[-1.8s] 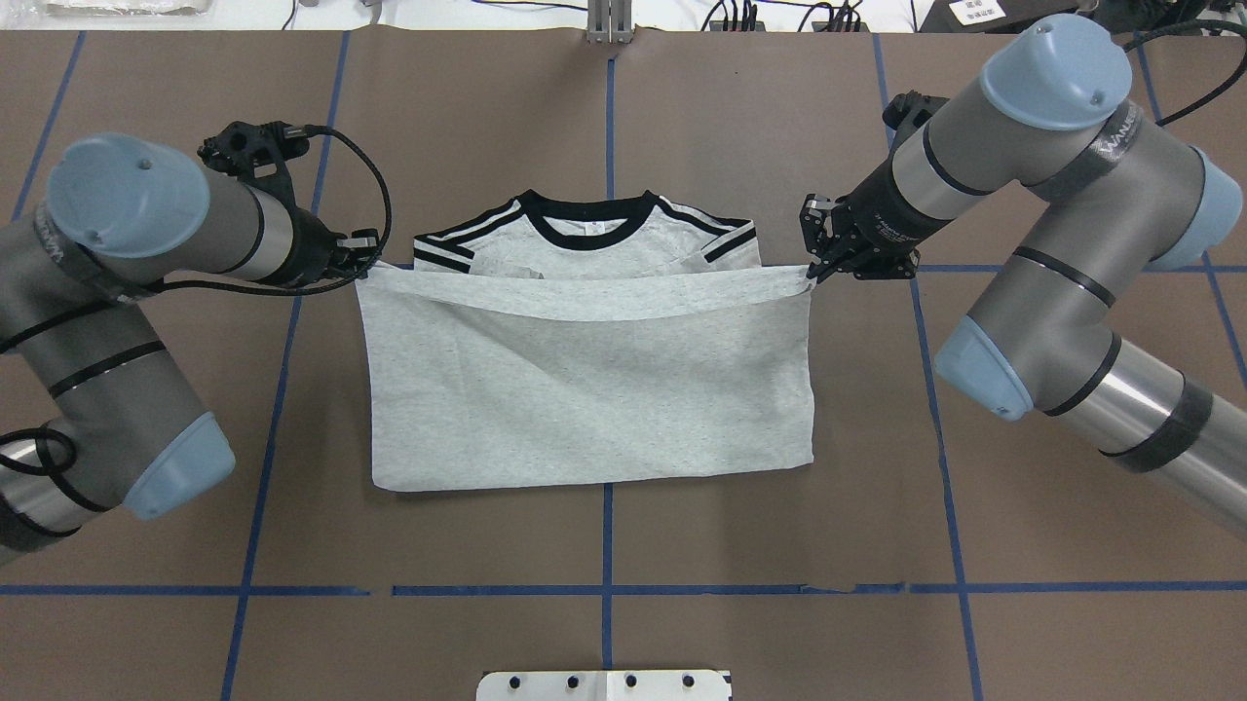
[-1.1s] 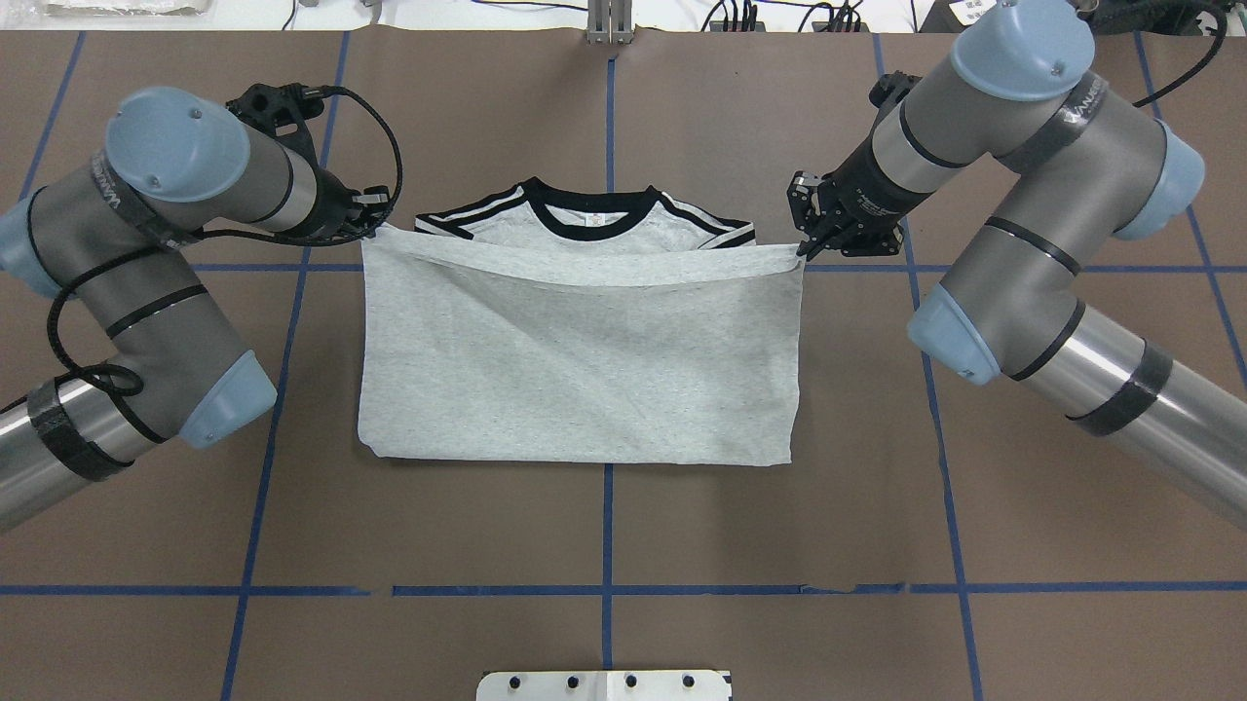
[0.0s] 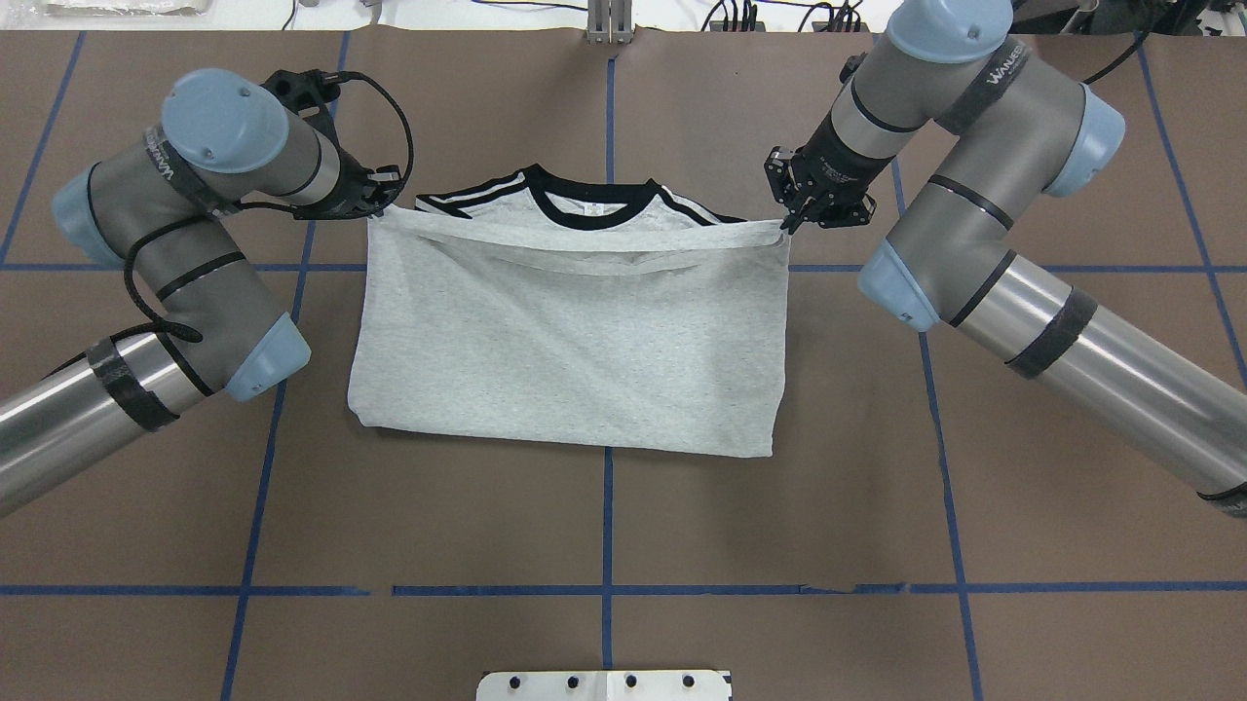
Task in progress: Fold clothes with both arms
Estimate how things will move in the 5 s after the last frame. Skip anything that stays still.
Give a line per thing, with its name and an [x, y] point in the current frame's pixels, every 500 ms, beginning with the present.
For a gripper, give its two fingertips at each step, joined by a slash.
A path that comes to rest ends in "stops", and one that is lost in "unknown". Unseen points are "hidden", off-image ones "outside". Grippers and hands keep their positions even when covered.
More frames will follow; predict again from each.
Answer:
robot's left gripper: [375, 208]/[378, 207] [381, 196]/[384, 195] [376, 201]/[380, 201] [380, 201]/[384, 200] [387, 200]/[395, 197] [359, 194]/[416, 171] [350, 188]/[416, 161] [356, 176]/[424, 148] stops
robot's right gripper: [789, 225]/[791, 226] [797, 199]/[799, 200] [811, 198]/[812, 199] [806, 201]/[808, 202] [800, 205]/[804, 207] [786, 195]/[837, 223] [753, 292]/[820, 317] [723, 362]/[792, 379] [733, 392]/[795, 405] [748, 403]/[793, 413] [771, 408]/[772, 408]

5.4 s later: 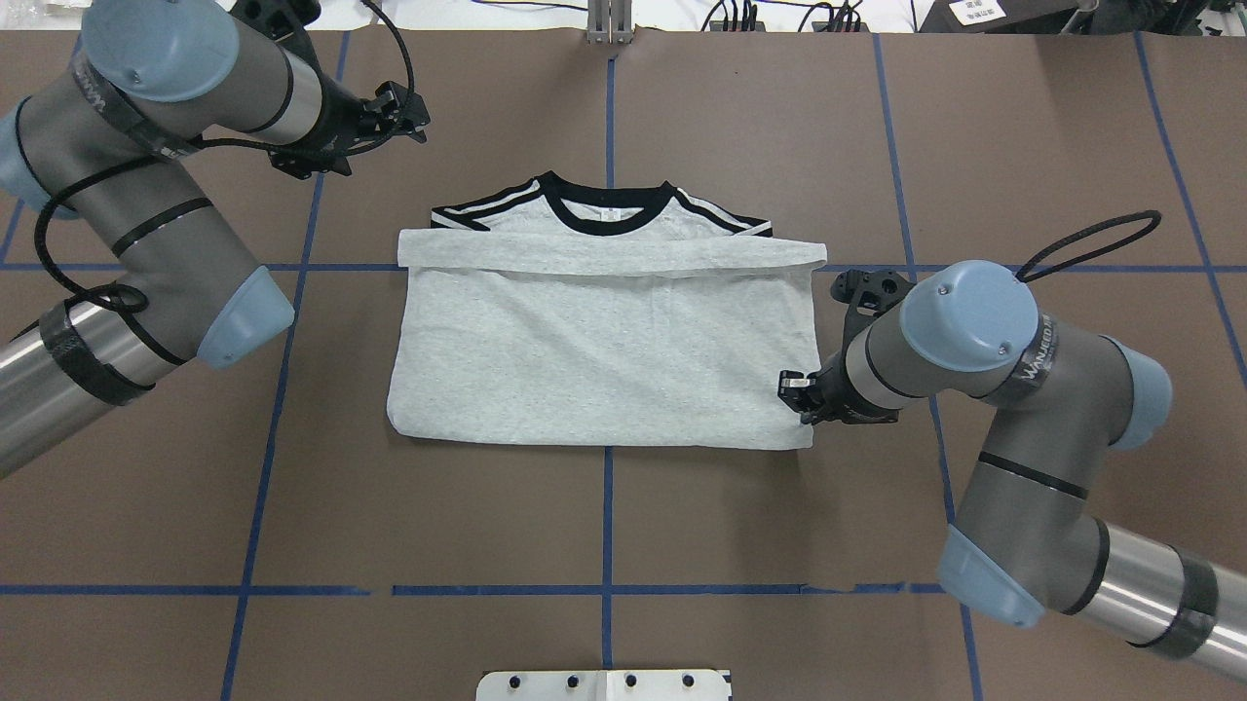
grey T-shirt with black trim: [606, 323] [671, 369] [707, 450] [731, 516] [736, 532] [736, 532] [736, 532] [736, 532] [736, 532] [736, 532] [702, 506]
robot's left gripper: [351, 165]/[420, 136] [356, 167]/[427, 140] [358, 190]/[432, 173] [357, 200]/[431, 185] [384, 262]/[458, 248] [462, 447]/[536, 425] [492, 515]/[560, 490] [486, 517]/[551, 494] [489, 519]/[545, 498] [518, 509]/[524, 507] [490, 465]/[492, 464]
robot's right gripper: [808, 416]/[809, 416] [881, 464]/[882, 464] [896, 630]/[898, 630] outside outside [789, 535]/[874, 560] [792, 465]/[874, 495] [791, 461]/[872, 492] stops

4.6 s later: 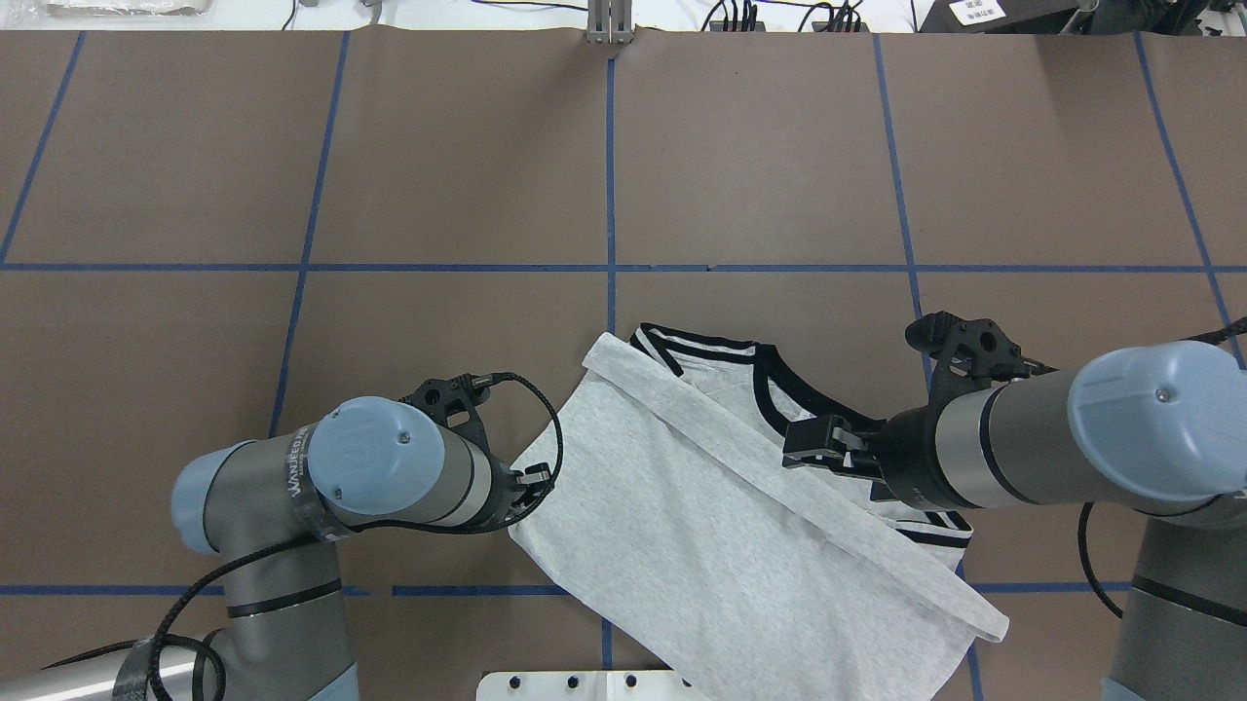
grey T-shirt with black trim: [736, 532] [698, 503] [651, 446] [606, 375] [589, 346] stops
robot's left gripper: [518, 508]/[523, 507] [485, 454]/[487, 453] [467, 336]/[469, 335] [473, 210]/[475, 209] [494, 164]/[497, 163] [454, 130]/[486, 124] [382, 148]/[447, 140] [339, 175]/[409, 169] [327, 186]/[398, 181] stops
robot's right gripper: [788, 458]/[868, 489] [790, 451]/[870, 482] [780, 431]/[858, 461] [778, 424]/[856, 455] [778, 424]/[856, 455] [763, 419]/[840, 448] [711, 411]/[794, 424] [648, 402]/[726, 401] [597, 408]/[671, 401] [610, 436]/[681, 423] [620, 444]/[690, 428]

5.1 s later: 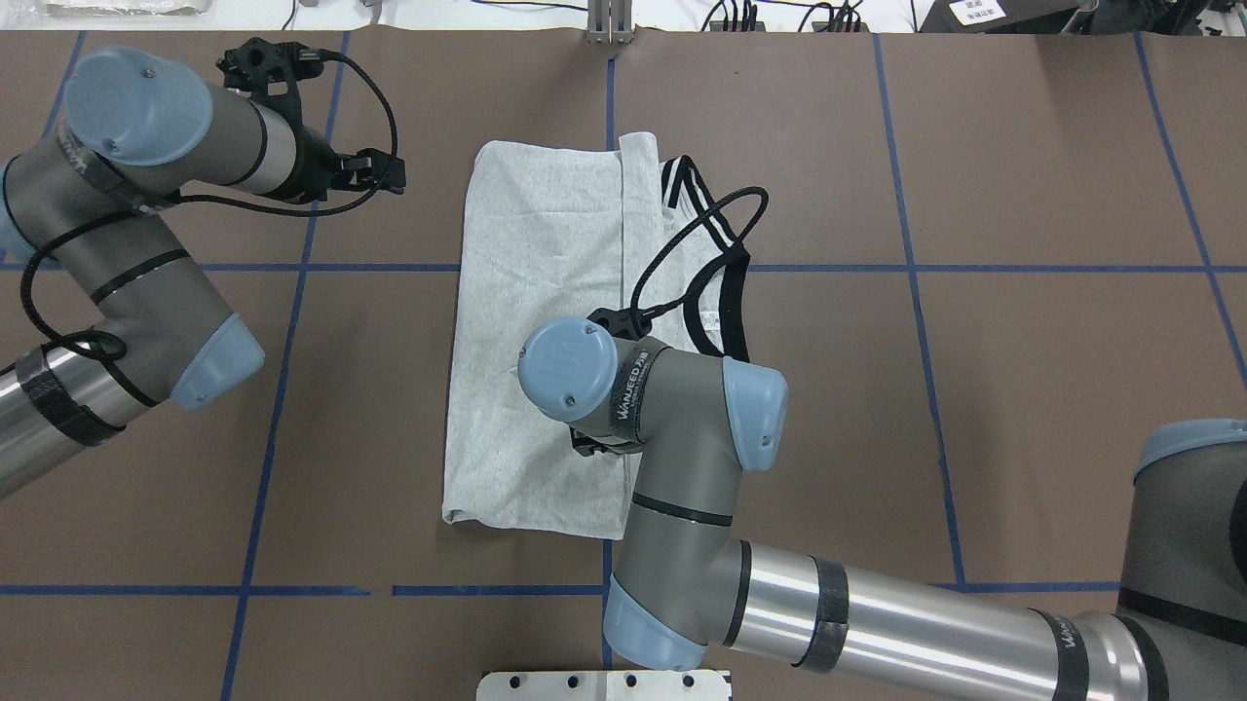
robot's left gripper: [329, 192]/[399, 186] [330, 193]/[400, 187] [334, 196]/[404, 191] [343, 204]/[413, 198] [345, 206]/[415, 200] [345, 207]/[414, 201] [346, 206]/[415, 201] [348, 207]/[417, 202] stops
robot's right gripper: [623, 446]/[692, 429] [640, 444]/[709, 424] [690, 439]/[760, 416] [744, 427]/[816, 401] [694, 392]/[765, 367] [644, 367]/[710, 341] [637, 358]/[701, 333] [646, 358]/[710, 333] [649, 358]/[713, 333] [665, 343]/[730, 319] [721, 324]/[787, 298]

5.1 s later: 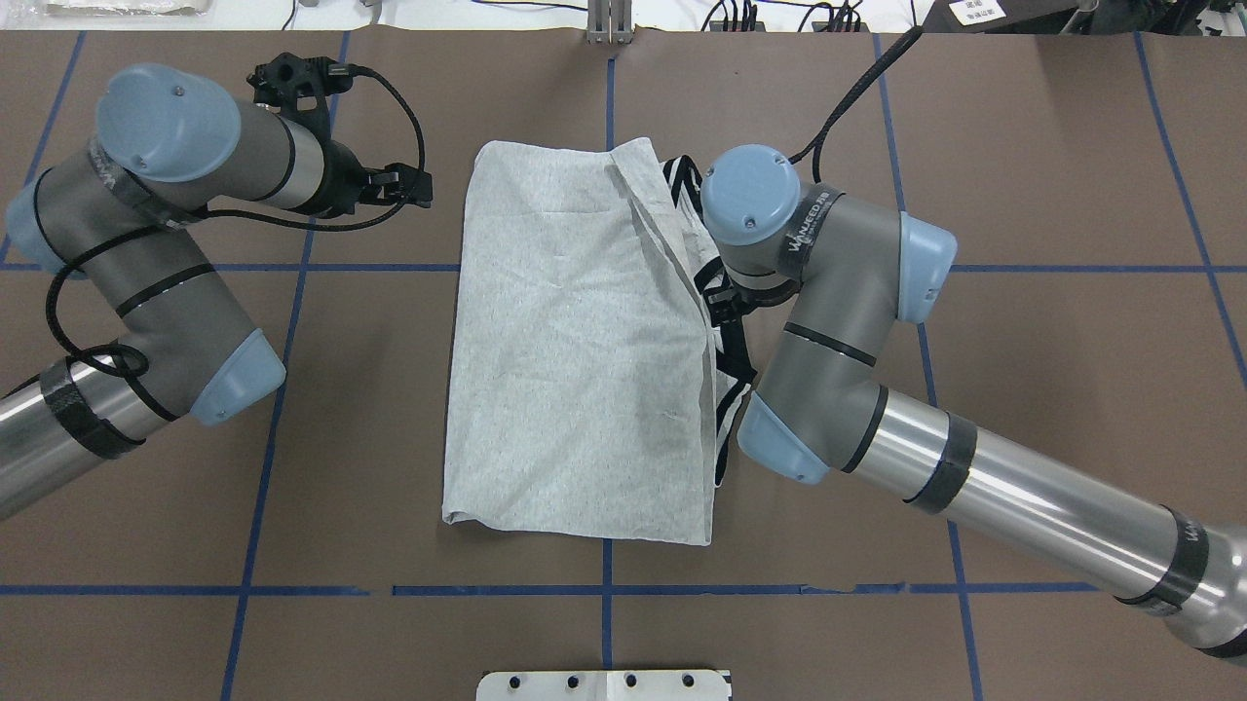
robot's left gripper: [356, 205]/[426, 200] [356, 205]/[426, 200] [353, 207]/[422, 202] [349, 208]/[419, 204] [352, 207]/[421, 203] [355, 206]/[425, 202] [359, 208]/[428, 204] [362, 209]/[431, 205] [377, 248]/[446, 239] [412, 371]/[480, 350] [436, 464]/[499, 429]
robot's right gripper: [736, 320]/[802, 294] [740, 299]/[809, 273] [664, 255]/[731, 229] [639, 244]/[701, 218] [647, 254]/[707, 228] [682, 227]/[741, 198] [732, 195]/[792, 169] [723, 182]/[785, 159] [730, 204]/[797, 192] [752, 241]/[823, 240] [748, 263]/[821, 266]

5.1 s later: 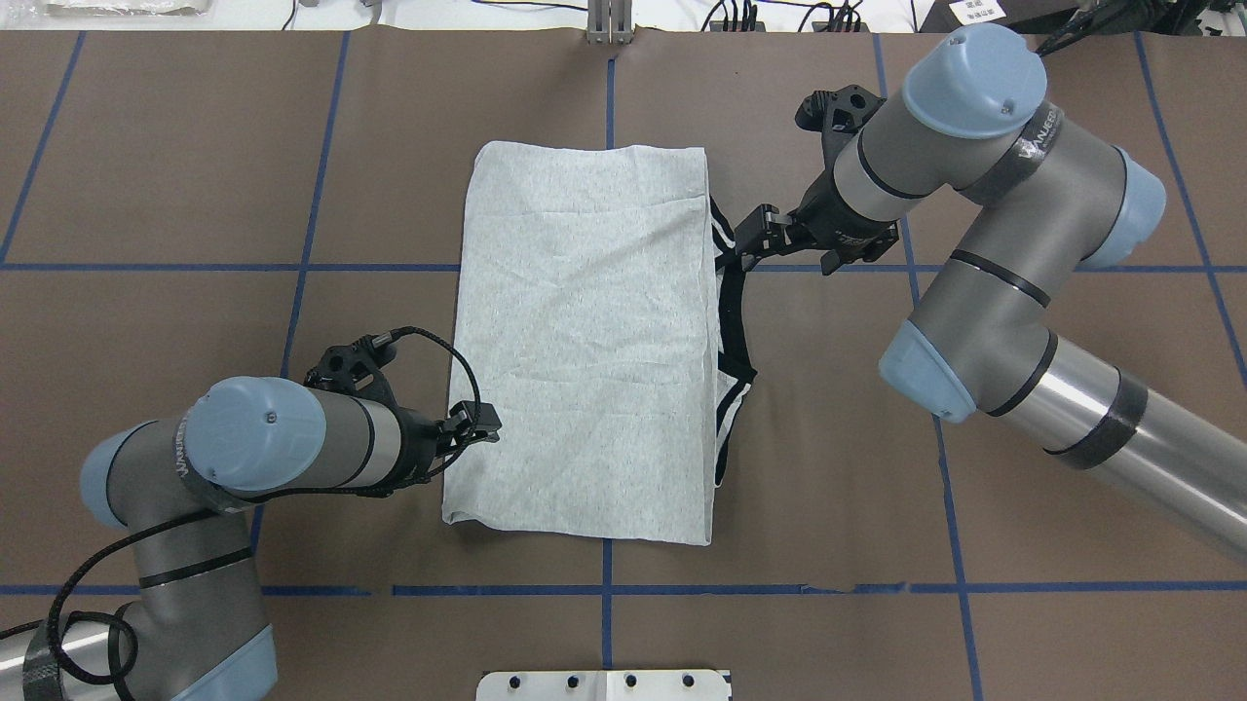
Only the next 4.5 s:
robot's left gripper: [430, 470]/[493, 434] [419, 498]/[479, 460] [430, 514]/[486, 479] [447, 529]/[497, 497] [443, 536]/[493, 504] [441, 536]/[490, 505] [446, 534]/[491, 506] [448, 530]/[488, 505] [463, 512]/[472, 506] [457, 505]/[473, 495]

